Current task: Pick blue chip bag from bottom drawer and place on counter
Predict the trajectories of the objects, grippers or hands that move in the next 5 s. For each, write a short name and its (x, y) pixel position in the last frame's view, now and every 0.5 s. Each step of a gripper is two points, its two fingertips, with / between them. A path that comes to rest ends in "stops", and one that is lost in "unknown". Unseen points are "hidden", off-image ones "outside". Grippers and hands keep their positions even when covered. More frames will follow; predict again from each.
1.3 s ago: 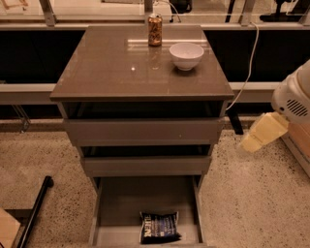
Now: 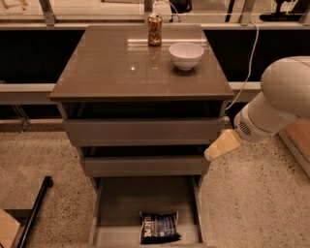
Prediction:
robot gripper with yellow fingers: (206, 156)/(250, 132) (190, 164)/(237, 149) (176, 175)/(224, 165) (167, 183)/(215, 176) (163, 182)/(212, 179) (156, 183)/(202, 186) (153, 186)/(197, 193) (150, 191)/(193, 198) (145, 194)/(186, 201) (141, 200)/(178, 210) (141, 206)/(177, 218)

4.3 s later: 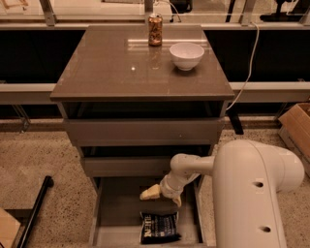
blue chip bag: (160, 228) (160, 228) (159, 227) (161, 227) (163, 227) (164, 226) (160, 222) (161, 215) (166, 206) (174, 197) (183, 187)
robot gripper with yellow fingers: (141, 198)/(180, 206) (141, 204)/(177, 216) (142, 210)/(176, 223) (145, 212)/(179, 226) (149, 215)/(181, 228) (151, 217)/(181, 230) (153, 218)/(174, 228) (154, 211)/(175, 219) (159, 202)/(178, 209) (166, 192)/(182, 197) (174, 182)/(186, 186)

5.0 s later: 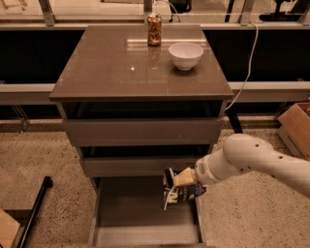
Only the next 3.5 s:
blue chip bag: (183, 187) (188, 147) (194, 107) (196, 81) (174, 71) (150, 60) (135, 56) (126, 58)
robot gripper with yellow fingers: (174, 182)/(186, 186) (177, 144)/(189, 147) (180, 106)/(191, 109) (181, 81)/(191, 83) (161, 72)/(171, 74) (138, 61)/(148, 64) (124, 56)/(134, 59) (116, 58)/(125, 61)

